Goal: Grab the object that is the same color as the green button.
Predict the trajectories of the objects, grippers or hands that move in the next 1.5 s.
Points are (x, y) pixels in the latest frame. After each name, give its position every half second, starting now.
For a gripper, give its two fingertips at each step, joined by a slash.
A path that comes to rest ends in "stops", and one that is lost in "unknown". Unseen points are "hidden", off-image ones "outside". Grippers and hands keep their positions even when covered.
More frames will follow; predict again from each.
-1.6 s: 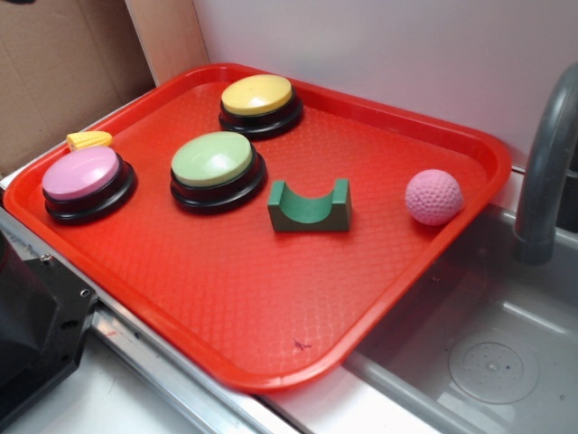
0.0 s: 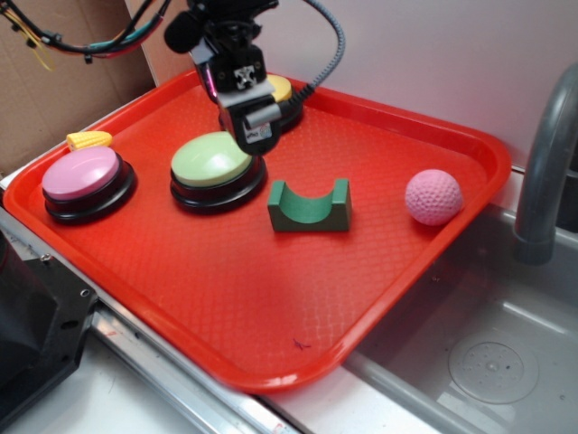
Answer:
green arch block: (310, 209) (310, 209) (309, 206) (282, 208)
robot's right gripper: (241, 105)/(269, 136) (303, 178)/(319, 219) (317, 205)/(328, 243) (291, 214)/(297, 245)

